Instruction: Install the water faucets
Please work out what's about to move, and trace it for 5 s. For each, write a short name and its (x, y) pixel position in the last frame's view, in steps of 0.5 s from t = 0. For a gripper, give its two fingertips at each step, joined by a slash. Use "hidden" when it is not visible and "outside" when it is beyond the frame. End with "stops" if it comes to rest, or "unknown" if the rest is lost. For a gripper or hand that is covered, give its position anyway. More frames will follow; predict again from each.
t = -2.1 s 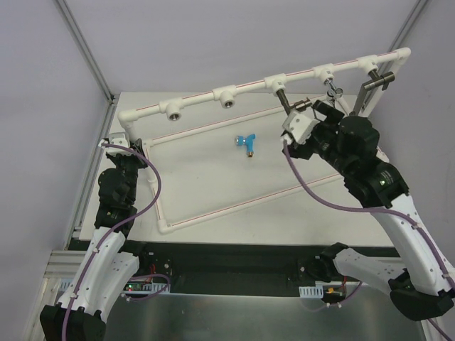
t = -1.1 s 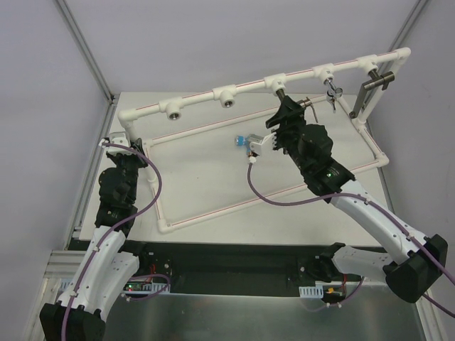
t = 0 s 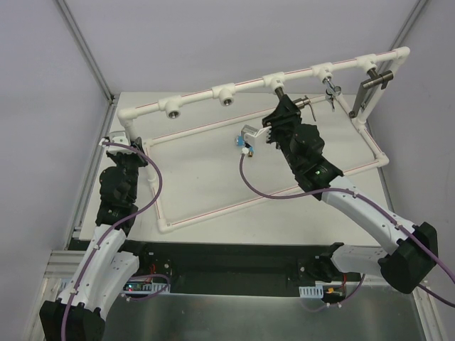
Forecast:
dark metal lever faucet: (292, 104) (291, 104) (290, 106) (289, 109) (289, 109) (289, 109) (289, 108) (288, 110) stops
robot's right gripper: (282, 102)/(283, 96) (279, 105)/(285, 97) (276, 99)/(285, 94) (280, 95)/(288, 93) (277, 123)/(297, 102) (283, 118)/(297, 100) (291, 104)/(296, 98) (284, 109)/(292, 104) (278, 108)/(285, 107) (278, 105)/(284, 107) (278, 104)/(285, 108)

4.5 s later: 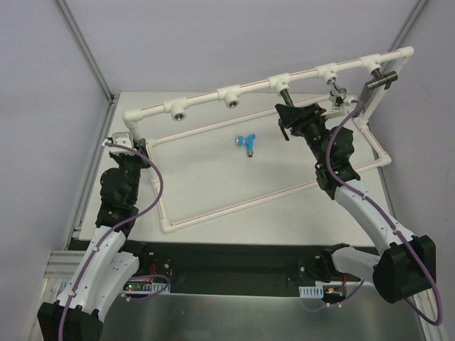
robot's right gripper: (278, 104)/(284, 107) (278, 104)/(287, 109) (292, 106)/(294, 107) (292, 101)/(295, 105) (289, 96)/(299, 107) (299, 100)/(330, 87) (296, 134)/(302, 104) (296, 120)/(293, 97) (302, 108)/(303, 103) (299, 114)/(302, 109) (292, 119)/(297, 116)

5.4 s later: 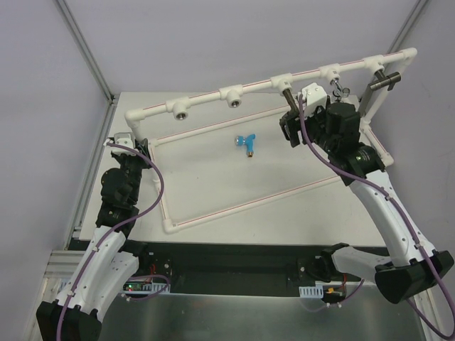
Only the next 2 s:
robot's left gripper: (140, 137)/(145, 137) (139, 137)/(146, 137) (113, 123)/(145, 122) (82, 146)/(114, 137) (87, 154)/(115, 142)
robot's right gripper: (287, 127)/(309, 115) (315, 121)/(349, 107) (335, 136)/(372, 131) (347, 165)/(385, 160) (348, 181)/(385, 176)

